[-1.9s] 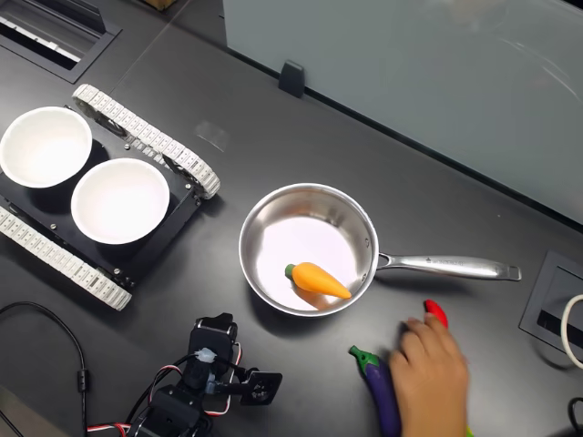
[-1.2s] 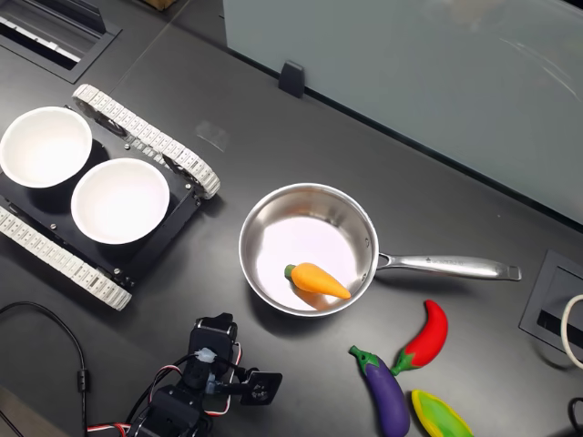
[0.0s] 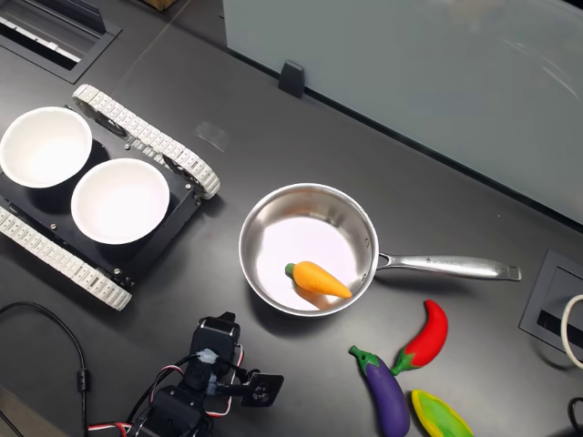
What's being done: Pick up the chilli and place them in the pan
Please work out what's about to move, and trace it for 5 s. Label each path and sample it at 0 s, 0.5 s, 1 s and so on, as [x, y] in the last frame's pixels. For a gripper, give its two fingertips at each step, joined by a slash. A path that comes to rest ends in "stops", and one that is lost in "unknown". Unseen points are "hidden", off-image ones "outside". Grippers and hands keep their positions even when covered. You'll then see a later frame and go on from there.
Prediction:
black robot gripper: [230, 314]/[227, 319] [233, 316]/[229, 321] [235, 317]/[232, 322] [237, 316]/[234, 321] [245, 311]/[240, 317] [271, 318]/[266, 324] [310, 335]/[304, 340] [338, 349]/[332, 354] [385, 367]/[376, 374] [427, 361]/[412, 377] [416, 344]/[413, 374]

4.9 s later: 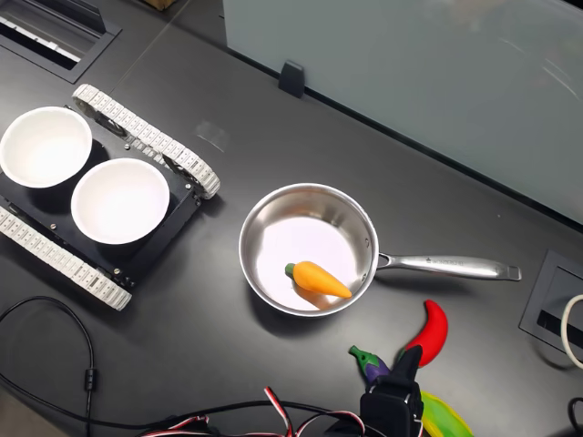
red chilli pepper: [426, 340] [426, 340] [426, 340] [426, 340] [429, 340] [438, 330] [446, 312] [418, 276] [380, 250] [349, 251] [327, 259]
black robot gripper: [418, 347]/[413, 375] [408, 332]/[416, 369] [404, 326]/[418, 366] [402, 324]/[420, 364] [410, 332]/[424, 361] [421, 330]/[431, 352] [427, 316]/[435, 335] [400, 275]/[401, 297] [364, 243]/[356, 267] [333, 242]/[321, 265] [313, 248]/[303, 271]

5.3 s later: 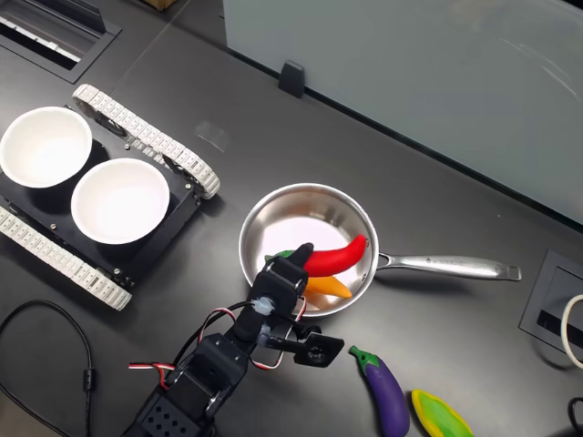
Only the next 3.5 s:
red chilli pepper: [321, 259] [305, 223] [284, 231] [282, 242] [284, 245] stops
black robot gripper: [311, 244]/[298, 271] [306, 235]/[287, 278] [305, 244]/[284, 291] [290, 268]/[268, 312] [263, 290]/[246, 329] [241, 307]/[228, 341] [238, 311]/[230, 332] [236, 314]/[231, 322]

